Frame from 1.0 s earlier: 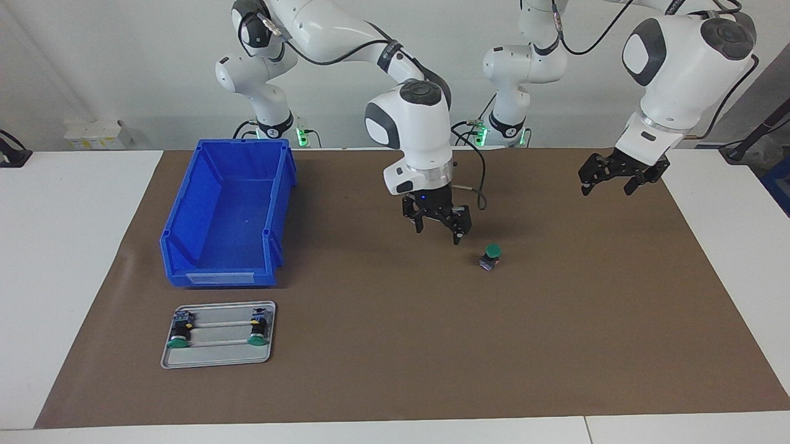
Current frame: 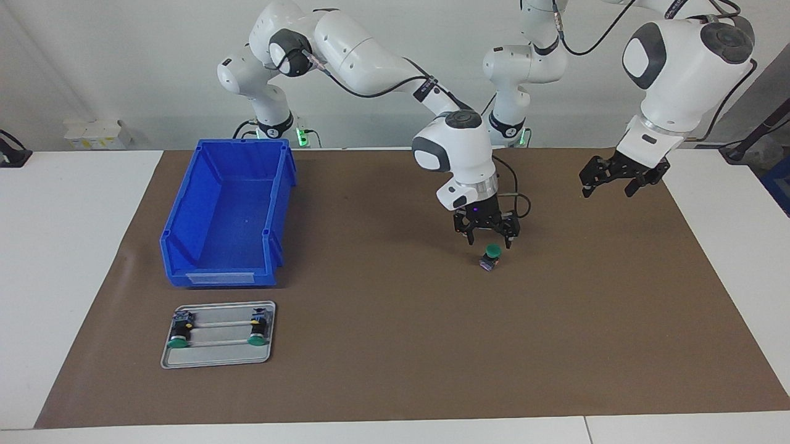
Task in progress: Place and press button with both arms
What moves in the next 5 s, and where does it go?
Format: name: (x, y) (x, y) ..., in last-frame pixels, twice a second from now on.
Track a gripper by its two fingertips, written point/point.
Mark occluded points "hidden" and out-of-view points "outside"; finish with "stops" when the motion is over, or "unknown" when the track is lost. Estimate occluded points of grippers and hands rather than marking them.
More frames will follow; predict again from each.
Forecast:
green push button: (490, 258) (490, 258) (490, 258) (490, 258) (488, 261) (485, 264) (346, 246) (250, 227) (225, 232) (227, 236) (228, 241)
robot's left gripper: (589, 194)/(629, 193) (596, 198)/(637, 197) (594, 200)/(636, 199) (584, 183)/(623, 182) (599, 182)/(638, 180) (610, 173)/(651, 172) (612, 159)/(653, 159) (625, 158)/(667, 156) (617, 162)/(657, 161) stops
robot's right gripper: (473, 245)/(507, 248) (474, 252)/(506, 254) (481, 254)/(505, 255) (483, 256)/(502, 256) (484, 259)/(498, 259) (453, 264)/(470, 265) (336, 247)/(355, 247) (216, 220)/(232, 217) (218, 233)/(232, 228) (222, 243)/(236, 237) (209, 245)/(240, 235)

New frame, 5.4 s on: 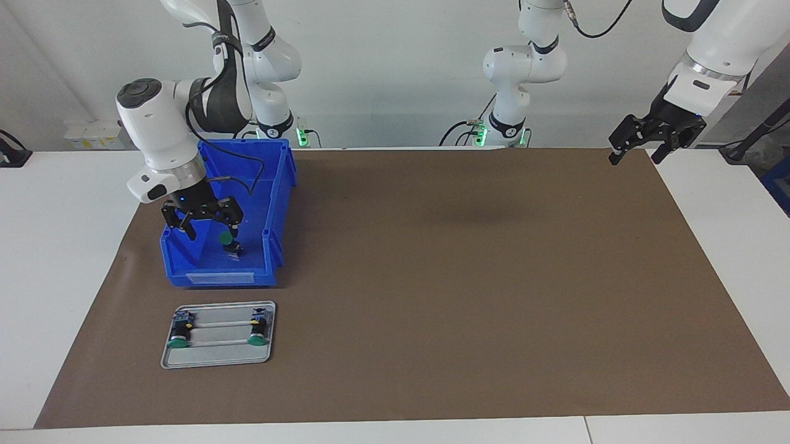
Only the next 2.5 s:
robot's right gripper: (195, 238)/(233, 236) (186, 198)/(230, 201) (162, 153)/(208, 158) (170, 154)/(215, 157) (160, 153)/(206, 156) (160, 153)/(206, 155)

